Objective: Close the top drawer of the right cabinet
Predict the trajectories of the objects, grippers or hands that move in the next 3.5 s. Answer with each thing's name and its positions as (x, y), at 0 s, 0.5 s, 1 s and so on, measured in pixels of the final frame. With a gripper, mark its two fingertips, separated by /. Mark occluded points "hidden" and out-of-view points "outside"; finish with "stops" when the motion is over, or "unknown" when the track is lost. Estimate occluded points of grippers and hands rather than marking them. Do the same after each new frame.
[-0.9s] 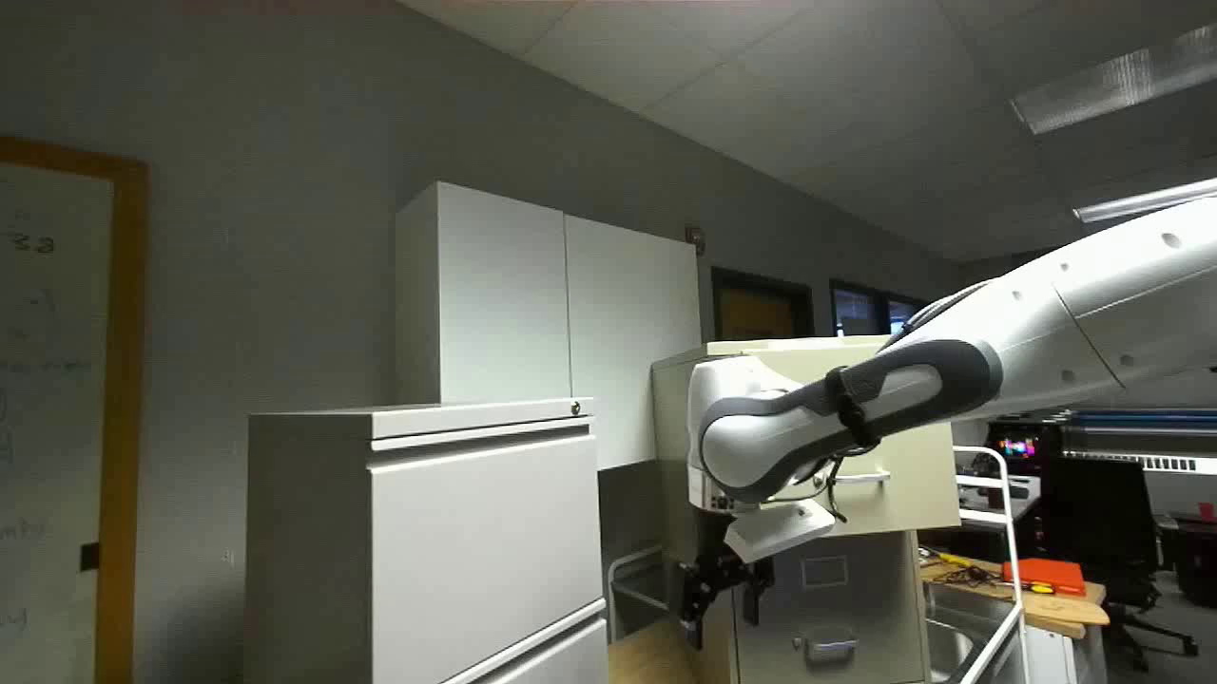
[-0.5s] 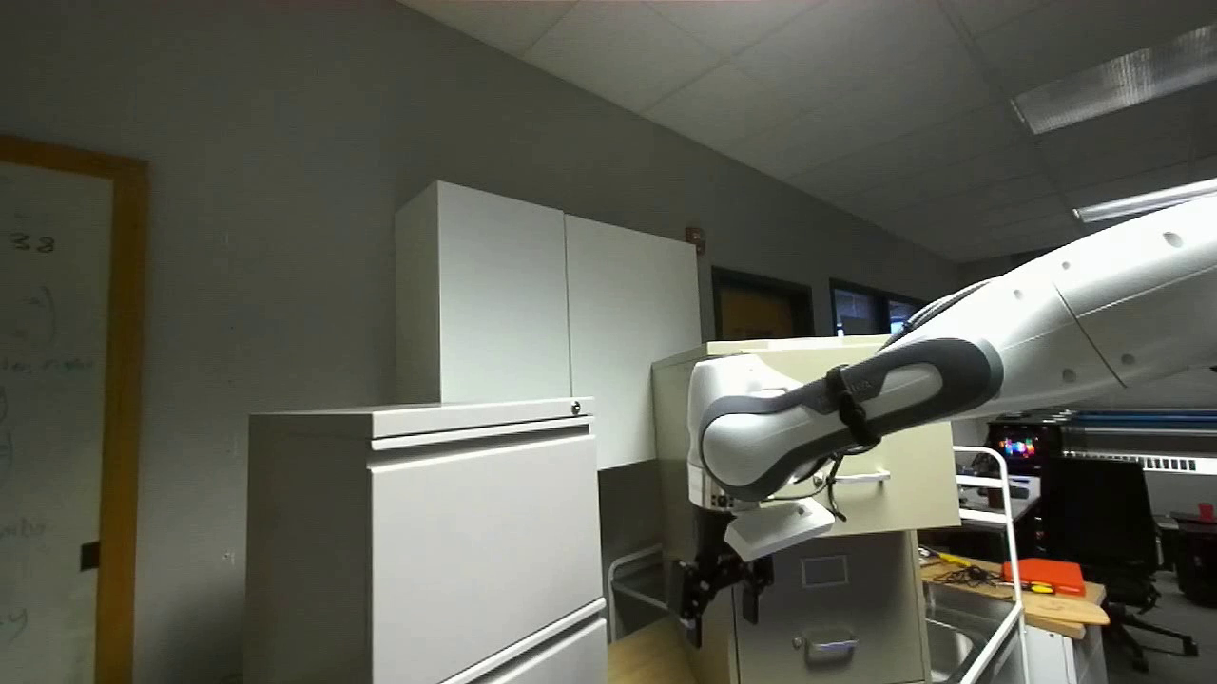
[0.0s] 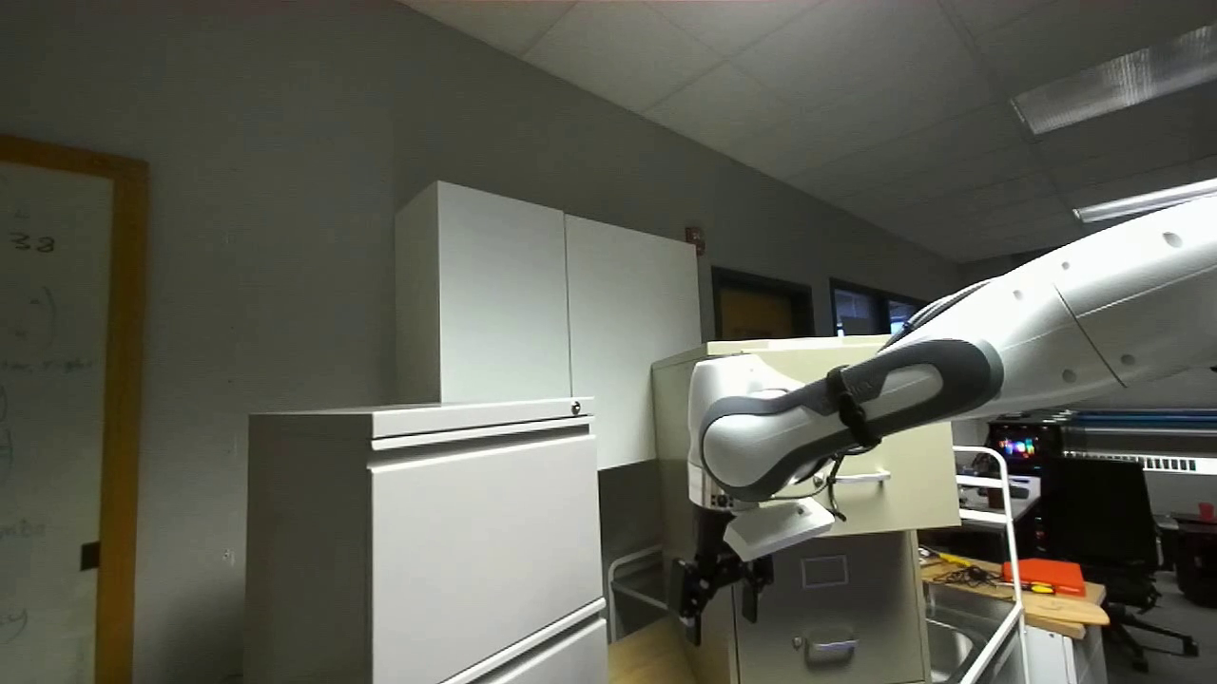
beige filing cabinet drawer: (840, 439) (840, 439) (840, 439) (840, 439) (836, 438) (828, 436) (818, 434) (812, 433)
gripper: (749, 618)/(697, 639) (750, 570)/(702, 583) (774, 517)/(755, 518) (787, 471)/(786, 470) (780, 454)/(780, 454) (771, 452)/(770, 452) (759, 449)/(759, 449) (749, 451)/(748, 451)

